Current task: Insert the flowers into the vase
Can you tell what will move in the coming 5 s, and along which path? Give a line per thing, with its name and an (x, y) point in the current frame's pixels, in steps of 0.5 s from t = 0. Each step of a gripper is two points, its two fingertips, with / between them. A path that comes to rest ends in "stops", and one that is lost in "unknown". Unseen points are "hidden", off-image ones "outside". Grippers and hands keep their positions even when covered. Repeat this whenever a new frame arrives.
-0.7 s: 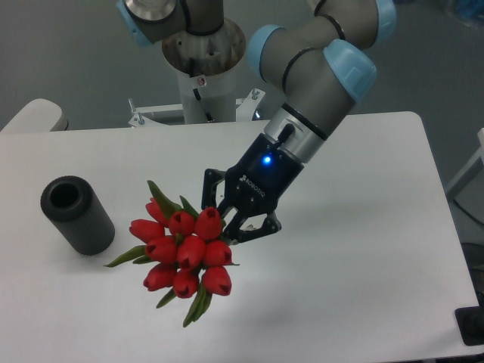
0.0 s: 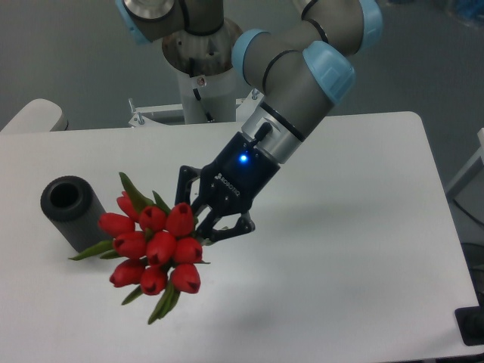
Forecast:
red tulip bouquet: (151, 247) (108, 201) (65, 155) (27, 130) (7, 124) (6, 129) (13, 145) (20, 159) (31, 170) (45, 180) (48, 184)
gripper: (181, 251)/(172, 243) (141, 231)/(134, 222) (80, 182)/(75, 172) (29, 158)/(26, 149) (1, 142)/outside (1, 151)/outside (19, 164)/(17, 152) (32, 185)/(28, 160) (41, 193)/(35, 166) (57, 203)/(50, 174) (71, 211)/(59, 168)

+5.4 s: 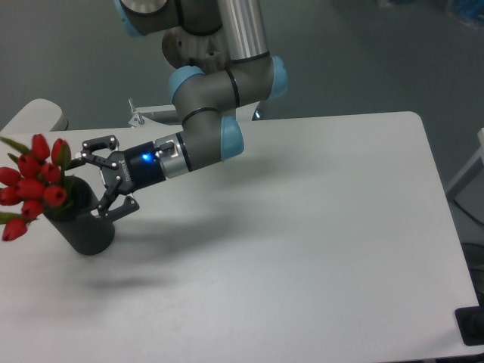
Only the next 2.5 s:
gripper: (77, 213)/(65, 169) (94, 215)/(79, 172) (164, 221)/(140, 184) (277, 222)/(239, 194) (341, 216)/(300, 194) (370, 208)/(331, 180)

